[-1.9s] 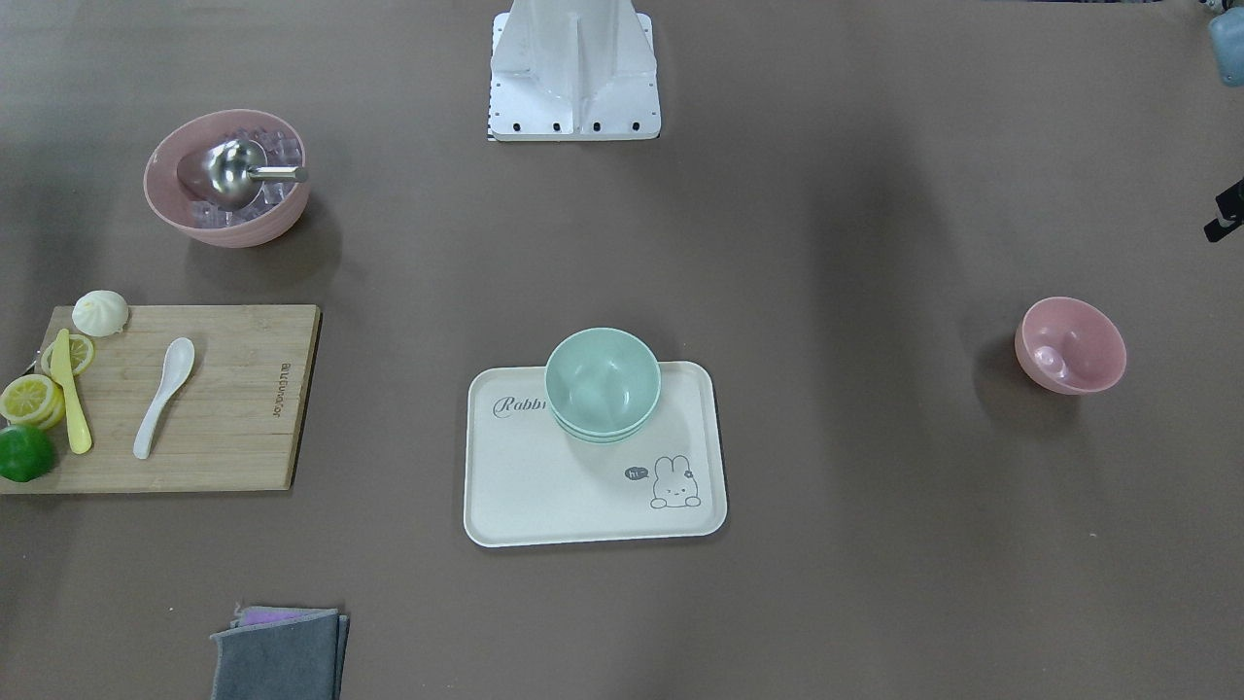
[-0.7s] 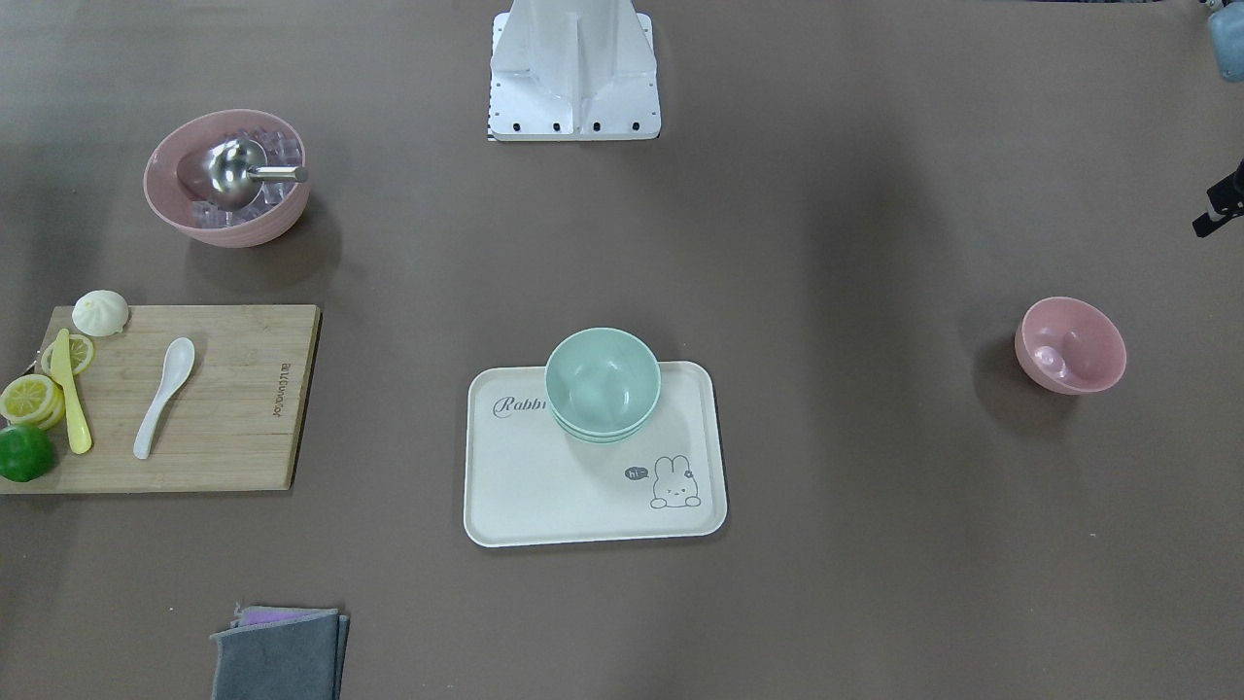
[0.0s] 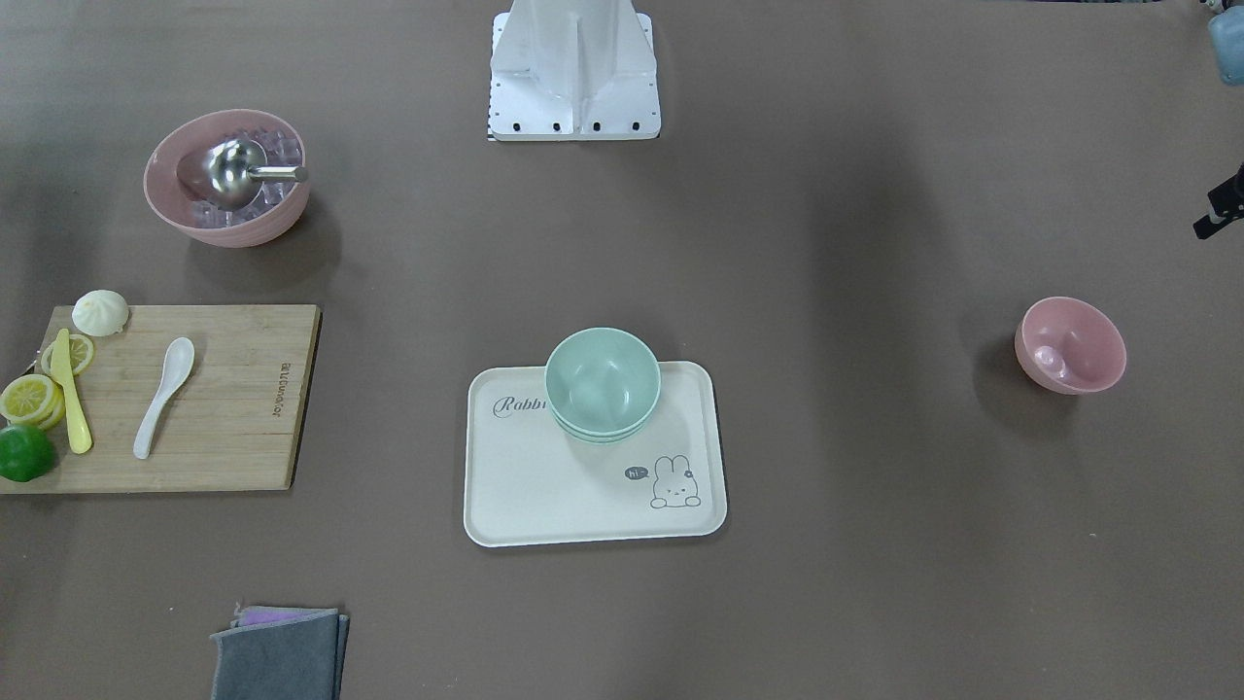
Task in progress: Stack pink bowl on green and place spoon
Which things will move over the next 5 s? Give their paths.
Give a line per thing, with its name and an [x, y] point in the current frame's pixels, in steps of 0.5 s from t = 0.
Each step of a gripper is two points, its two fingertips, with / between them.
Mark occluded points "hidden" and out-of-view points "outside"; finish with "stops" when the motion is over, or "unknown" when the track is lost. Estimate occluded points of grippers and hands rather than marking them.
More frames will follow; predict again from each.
small pink bowl: [1071, 346] [1071, 346] [1071, 346] [1071, 346] [1071, 346] [1071, 346] [1071, 346] [1035, 370] [873, 375] [728, 367] [620, 349]
robot's left gripper: outside/[1203, 233] outside/[1206, 235] outside/[1206, 240] outside/[1208, 246] [1241, 289]/[1172, 282] [1175, 337]/[1115, 331] [1133, 352]/[1090, 348] [1088, 372]/[1085, 371] [959, 386]/[956, 385] [749, 354]/[747, 354] [667, 339]/[664, 339]
robot's right gripper: outside outside outside outside outside [17, 346]/outside [29, 357]/outside [42, 360]/outside [112, 361]/[33, 381] [176, 363]/[103, 372] [182, 372]/[109, 378]

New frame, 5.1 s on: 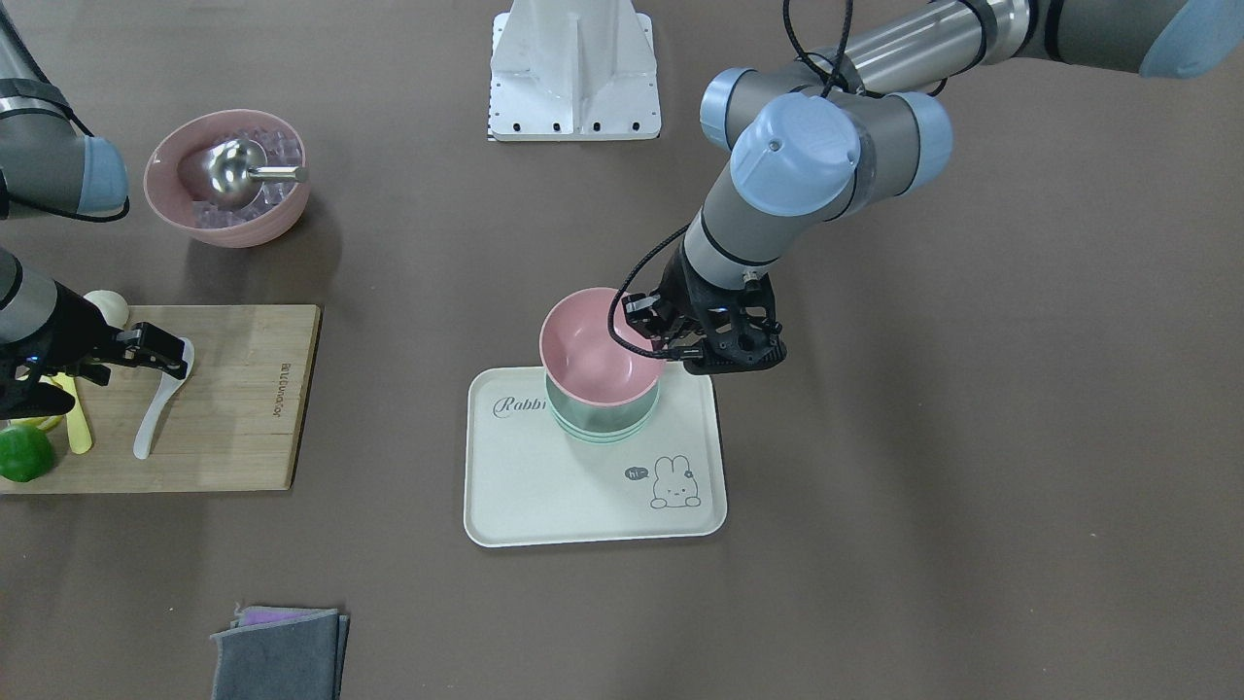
small pink bowl: [603, 346] [603, 355] [604, 364] stops
white spoon: [165, 393] [165, 393] [165, 393] [165, 393] [181, 396] [324, 395] [485, 392] [591, 381] [587, 397] stops
robot's left gripper: [662, 341]/[658, 341] [652, 350]/[647, 350] [682, 356]/[627, 356] [692, 355]/[624, 355] [734, 361]/[667, 362] [954, 354]/[888, 345] [1074, 344]/[1006, 332] [1082, 345]/[1012, 333] [1082, 346]/[1012, 335] [1130, 353]/[1056, 342] [1222, 329]/[1147, 320]
robot's right gripper: [183, 374]/[110, 380] [188, 380]/[115, 385] [196, 404]/[127, 405] [190, 413]/[159, 412] [192, 418]/[187, 418] [339, 440]/[334, 439] [536, 434]/[530, 432] [590, 411]/[584, 409] [569, 399]/[524, 390] [277, 446]/[205, 436] outside

